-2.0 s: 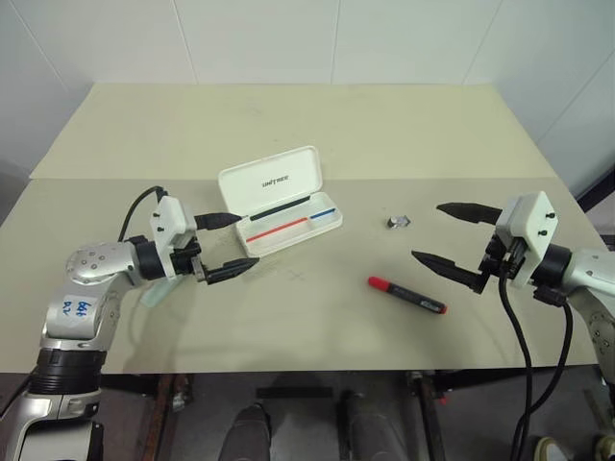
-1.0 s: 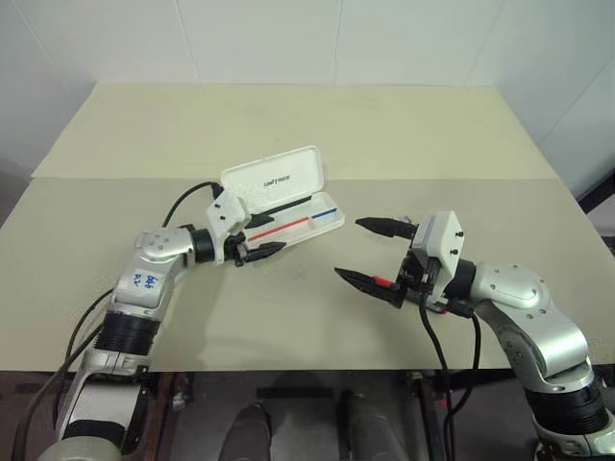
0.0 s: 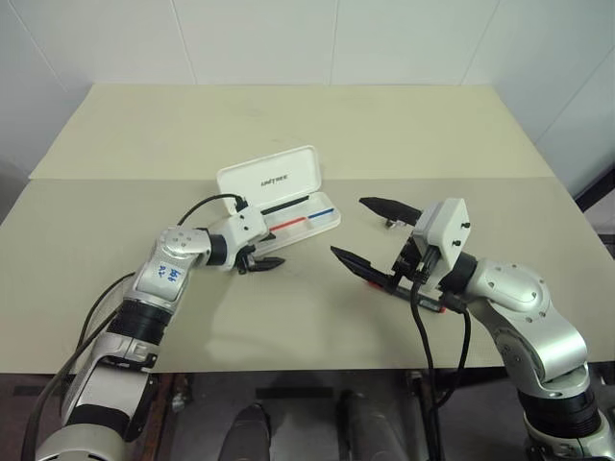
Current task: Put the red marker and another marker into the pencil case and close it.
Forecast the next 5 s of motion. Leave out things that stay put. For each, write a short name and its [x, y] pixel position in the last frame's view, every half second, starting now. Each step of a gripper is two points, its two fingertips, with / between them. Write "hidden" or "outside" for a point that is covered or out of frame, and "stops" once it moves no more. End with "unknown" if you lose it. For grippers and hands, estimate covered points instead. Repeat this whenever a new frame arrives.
white pencil case: [280, 202] [279, 201] [284, 215] [295, 235] [302, 248] stops
black marker with red cap: [406, 295] [406, 295] [406, 295] [406, 295] [406, 295] [406, 295] [406, 295] [404, 293] [413, 279] [342, 268] [304, 264]
left gripper: [276, 237]/[285, 261] [270, 242]/[273, 251] [271, 258]/[273, 266] [273, 278]/[274, 288] [271, 282]/[270, 305] [247, 261]/[248, 304] [236, 242]/[239, 296] [242, 225]/[246, 279] [245, 223]/[248, 278] [234, 224]/[239, 278] [234, 226]/[240, 278]
right gripper: [359, 200]/[331, 246] [360, 198]/[332, 245] [368, 205]/[340, 251] [378, 214]/[350, 259] [389, 224]/[362, 269] [414, 256]/[392, 297] [431, 281]/[414, 318] [421, 292]/[412, 314] [430, 284]/[427, 294] [363, 267]/[360, 282] [323, 260]/[320, 274]

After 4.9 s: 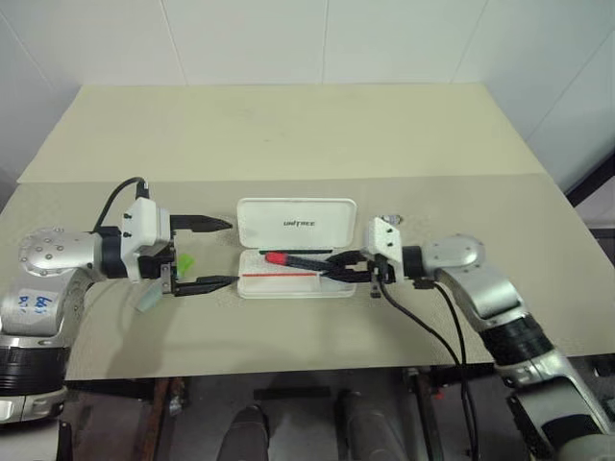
black marker with red cap: [306, 264] [292, 260] [285, 262] [284, 265] stops
green highlighter: [164, 282] [164, 282] [164, 282] [164, 282] [164, 282] [164, 282] [164, 282] [166, 282] [171, 279] [204, 277] [240, 275]
left gripper: [234, 226]/[239, 279] [240, 224]/[247, 277] [248, 223]/[256, 276] [252, 222]/[260, 275] [232, 225]/[244, 272] [172, 240]/[189, 260] [138, 268]/[165, 289] [146, 280]/[171, 296] [162, 278]/[179, 287] [196, 273]/[208, 286] [232, 269]/[240, 285]
right gripper: [325, 260]/[322, 275] [312, 255]/[309, 268] [304, 248]/[303, 266] [310, 238]/[310, 277] [357, 226]/[348, 274] [384, 217]/[367, 265] [377, 218]/[359, 265] [375, 214]/[356, 261] [375, 212]/[355, 261] [382, 218]/[360, 266] [389, 224]/[365, 271]

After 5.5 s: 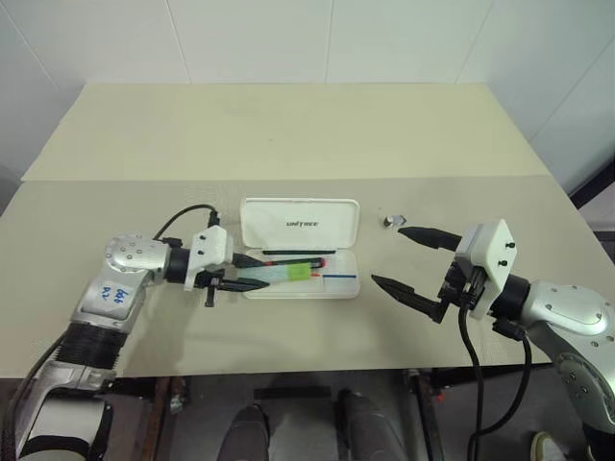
white pencil case: [302, 248] [302, 249] [302, 250] [303, 251] [301, 252] [298, 253] [295, 253] [294, 254] [288, 254] stops
black marker with red cap: [289, 265] [291, 265] [293, 265] [294, 265] [292, 268] [289, 269] [286, 270] [285, 270] [280, 270] stops
green highlighter: [274, 274] [282, 279] [283, 284] [283, 287] [284, 290] [281, 290] [278, 291] [277, 291] [271, 292] stops
small grey eraser: [397, 222] [397, 222] [397, 222] [397, 222] [397, 222] [395, 221] [393, 221] [392, 221] [385, 219] [381, 218] [376, 219]
left gripper: [265, 264]/[270, 284] [274, 264]/[277, 287] [277, 263]/[279, 290] [280, 263]/[281, 292] [277, 258]/[279, 286] [281, 241]/[282, 281] [286, 221]/[286, 275] [287, 214]/[286, 271] [283, 210]/[282, 270] stops
right gripper: [397, 230]/[371, 276] [397, 226]/[370, 271] [397, 222]/[368, 267] [395, 218]/[366, 263] [393, 214]/[365, 257] [399, 209]/[374, 247] [407, 204]/[386, 236] [400, 201]/[384, 232] [394, 205]/[381, 233] [388, 208]/[378, 231] [382, 212]/[376, 226]

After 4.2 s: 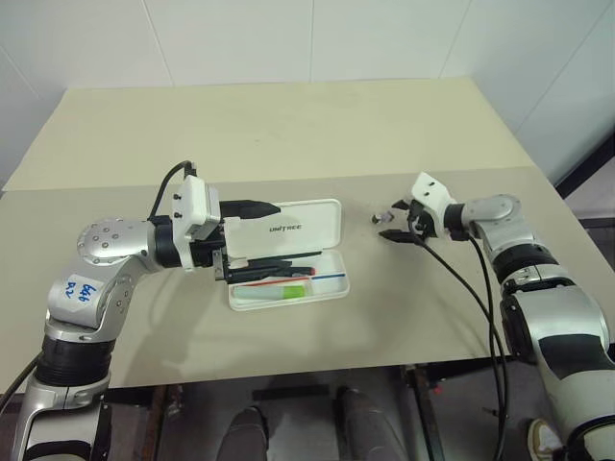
small grey eraser: [383, 218] [379, 218] [375, 219] [368, 237] [341, 273] [328, 283] [332, 285] [335, 286] stops
left gripper: [282, 209]/[281, 270] [282, 209]/[281, 270] [283, 209]/[281, 270] [280, 214]/[278, 273] [273, 225]/[273, 281] [268, 230]/[273, 282] [269, 230]/[272, 282] [270, 228]/[272, 281] [246, 259]/[249, 282] [249, 283]/[249, 287] [259, 287]/[259, 291]
right gripper: [391, 206]/[379, 233] [385, 210]/[377, 229] [380, 214]/[375, 225] [373, 231]/[370, 241] [347, 266]/[345, 278] [332, 278]/[332, 289] [336, 264]/[336, 286] [338, 249]/[338, 283] [377, 233]/[366, 268] [381, 225]/[364, 258] [381, 220]/[363, 254]

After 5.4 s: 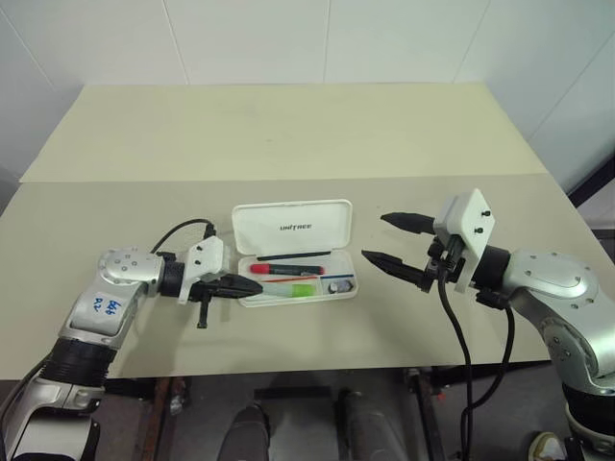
left gripper: [263, 286]/[262, 290] [269, 282]/[269, 286] [267, 272]/[266, 276] [262, 281]/[261, 285] [266, 285]/[266, 289] [271, 286]/[271, 290] [266, 299]/[265, 303] [275, 289]/[274, 293] [218, 219]/[219, 223] [229, 218]/[230, 222] [252, 218]/[253, 222]
right gripper: [381, 217]/[361, 252] [381, 214]/[361, 249] [380, 214]/[360, 249] [380, 211]/[360, 246] [378, 208]/[357, 244] [376, 208]/[357, 243] [375, 208]/[355, 244] [375, 206]/[355, 242] [370, 209]/[351, 245] [371, 217]/[354, 253] [384, 223]/[363, 271]

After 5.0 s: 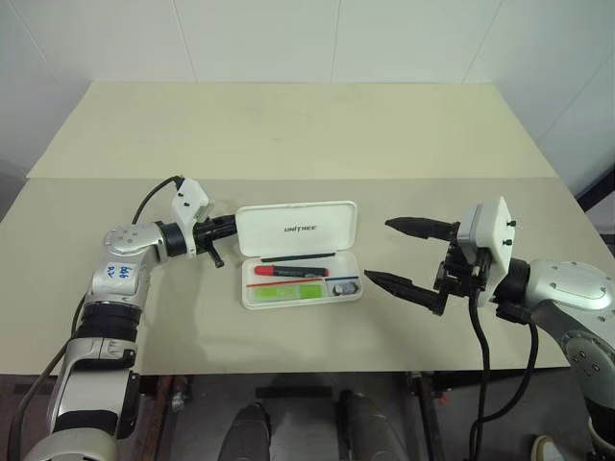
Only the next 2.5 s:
white pencil case: [300, 255] [303, 271] [303, 278] stops
left gripper: [252, 218]/[253, 222] [258, 230]/[259, 234] [276, 275]/[275, 279] [278, 270]/[281, 283] [273, 245]/[279, 274] [268, 221]/[277, 266]
right gripper: [384, 223]/[363, 271] [379, 223]/[356, 270] [379, 219]/[354, 265] [384, 216]/[358, 262] [393, 213]/[367, 258] [402, 209]/[377, 254]

